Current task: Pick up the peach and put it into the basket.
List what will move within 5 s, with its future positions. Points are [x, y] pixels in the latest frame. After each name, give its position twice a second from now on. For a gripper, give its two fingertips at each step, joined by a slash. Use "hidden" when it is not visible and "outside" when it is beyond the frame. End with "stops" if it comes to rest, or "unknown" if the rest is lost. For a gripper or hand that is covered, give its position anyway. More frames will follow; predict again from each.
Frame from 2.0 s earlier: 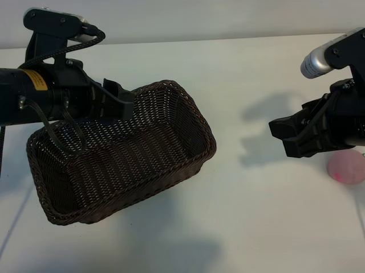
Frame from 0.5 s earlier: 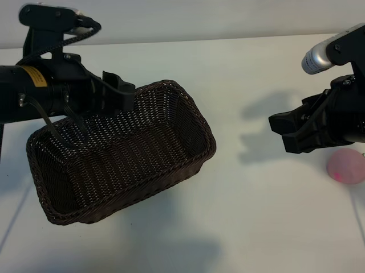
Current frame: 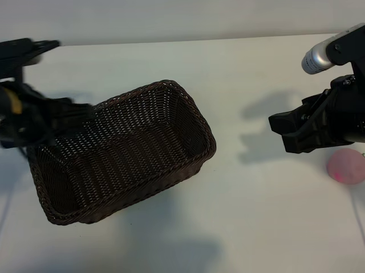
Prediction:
dark brown wicker basket: [121, 152] [121, 152] [121, 152] [121, 152] [122, 152] [128, 149] [137, 144] [145, 139] [152, 132] [158, 111] [180, 102]
left gripper: [91, 114]/[73, 131] [66, 137]/[46, 159] [66, 150]/[47, 171] [80, 155]/[59, 176] [84, 155]/[61, 173] [87, 153]/[68, 166] [89, 145]/[71, 157] [91, 136]/[73, 149] [92, 126]/[75, 140] [94, 106]/[78, 122] [118, 82]/[102, 97]
right gripper: [271, 124]/[286, 147] [271, 124]/[286, 147] [271, 129]/[287, 151] [271, 130]/[287, 153] [271, 131]/[287, 153] [272, 132]/[287, 154] [272, 134]/[288, 155] [272, 135]/[288, 156] stops

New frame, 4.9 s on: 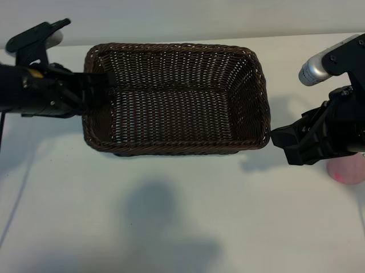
dark brown wicker basket: [177, 100] [194, 116] [200, 120] [206, 123] stops
left gripper: [115, 80]/[98, 95] [137, 94]/[121, 108] [144, 102]/[126, 111] [151, 110]/[130, 114] [136, 98]/[114, 107] [45, 95]/[25, 115] outside outside outside outside outside
right gripper: [273, 138]/[289, 159] [273, 138]/[289, 159] [273, 139]/[289, 160] [273, 139]/[289, 160] [274, 140]/[289, 162] [274, 141]/[290, 163] [274, 142]/[290, 163] [273, 139]/[289, 161] [277, 134]/[291, 155] [289, 136]/[308, 150] [304, 141]/[328, 153]

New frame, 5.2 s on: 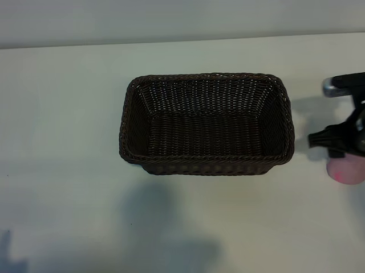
pink peach: [347, 166] [347, 166] [347, 166] [345, 149] [343, 125] [301, 113] [239, 114] [234, 125] [233, 132] stops
right gripper: [310, 141]/[334, 155] [315, 137]/[337, 152] [315, 142]/[341, 160] [315, 126]/[343, 144] [315, 102]/[342, 120] [276, 93]/[301, 107] [214, 98]/[239, 107] [207, 103]/[231, 112] [244, 82]/[263, 96] [310, 63]/[326, 85] outside

